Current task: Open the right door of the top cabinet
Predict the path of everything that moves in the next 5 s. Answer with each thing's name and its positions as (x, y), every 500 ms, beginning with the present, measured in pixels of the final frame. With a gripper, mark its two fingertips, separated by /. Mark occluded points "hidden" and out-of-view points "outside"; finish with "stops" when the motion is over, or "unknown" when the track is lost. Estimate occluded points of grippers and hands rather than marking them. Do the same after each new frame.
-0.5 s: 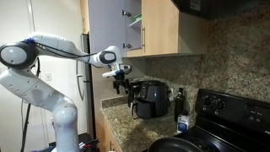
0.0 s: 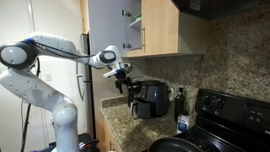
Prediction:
gripper: (130, 92)/(122, 93) (130, 76)/(125, 77) (131, 71)/(126, 71) (125, 61)/(121, 61) (128, 57)/(124, 56) (131, 56)/(128, 54) (134, 40)/(132, 38) (142, 42)/(139, 41) (147, 43)/(142, 41) (146, 42)/(141, 41) (142, 42)/(137, 41)

